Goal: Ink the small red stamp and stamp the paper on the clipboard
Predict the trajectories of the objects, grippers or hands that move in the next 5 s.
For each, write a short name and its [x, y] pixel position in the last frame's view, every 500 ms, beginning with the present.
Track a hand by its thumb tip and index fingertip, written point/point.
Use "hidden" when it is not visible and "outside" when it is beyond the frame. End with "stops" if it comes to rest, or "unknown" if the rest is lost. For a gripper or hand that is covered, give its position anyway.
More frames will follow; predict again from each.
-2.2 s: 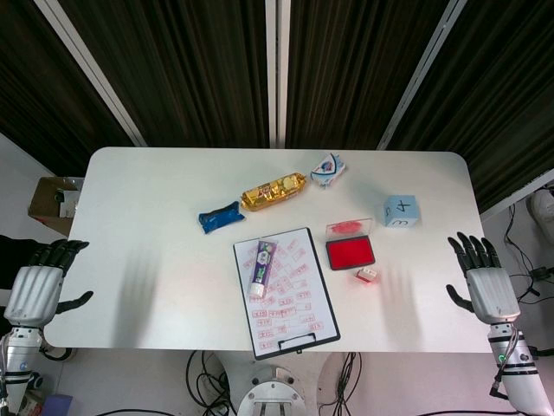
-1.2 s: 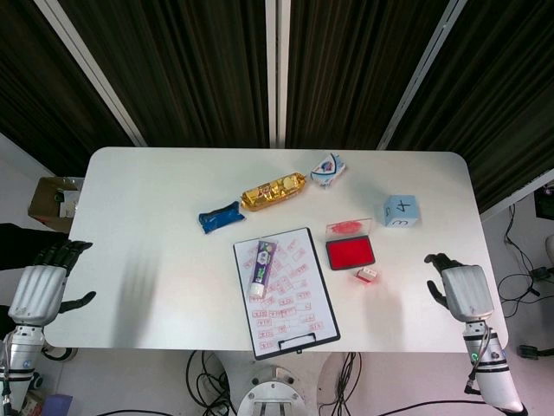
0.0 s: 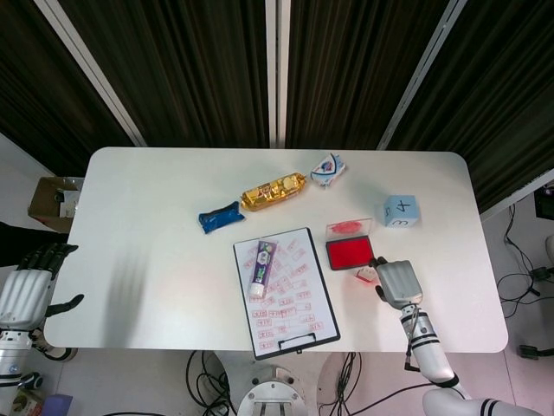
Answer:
small red stamp: [366, 275] [366, 275] [366, 276] [365, 276] [364, 276] [364, 276] [364, 276] [361, 264] [357, 250] [354, 250] [352, 248]
right robot hand: [377, 287]/[370, 265] [374, 285]/[367, 265] [370, 286]/[363, 267] [368, 284]/[361, 268] [366, 283]/[361, 269] [365, 281]/[360, 270] [365, 280]/[361, 269] [362, 269]/[358, 258] [357, 255]/[353, 243] [354, 254]/[349, 242] [352, 253]/[347, 241]

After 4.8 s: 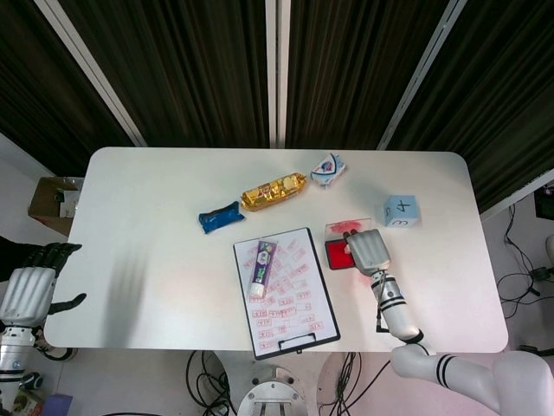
small red stamp: [353, 249] [351, 248] [335, 254] [317, 262] [307, 262] [303, 259] stops
left robot hand: [86, 295]/[81, 246] [83, 295]/[78, 247] [82, 296]/[77, 247] [79, 296]/[73, 248] [75, 296]/[69, 247] stops
right robot hand: [353, 253]/[348, 242] [351, 252]/[346, 241] [335, 260]/[330, 248] [317, 268]/[311, 257] [308, 267]/[299, 256] [304, 264]/[295, 254] stops
human hand: outside [1, 193]/[3, 185] [4, 207]/[19, 192] [3, 218]/[15, 212] [1, 207]/[8, 202] [2, 197]/[13, 194] [2, 197]/[14, 196] [3, 196]/[16, 196] [3, 199]/[19, 188] [2, 190]/[14, 184] [1, 197]/[11, 194]

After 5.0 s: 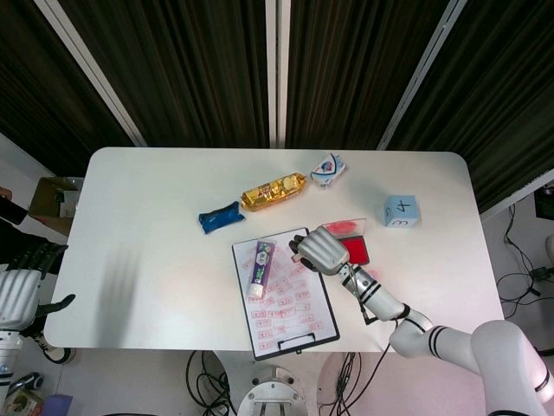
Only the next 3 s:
small red stamp: [300, 256] [331, 265] [355, 272] [361, 275] [363, 276] stops
right robot hand: [302, 260]/[294, 250] [332, 270]/[325, 260] [355, 276]/[349, 266] [361, 280]/[354, 270] [364, 281]/[357, 270] stops
human hand: [1, 198]/[10, 195] [0, 211]/[5, 207] [0, 198]/[6, 193] [2, 192]/[14, 190] [1, 208]/[10, 205] [1, 204]/[10, 201] [3, 196]/[16, 194]

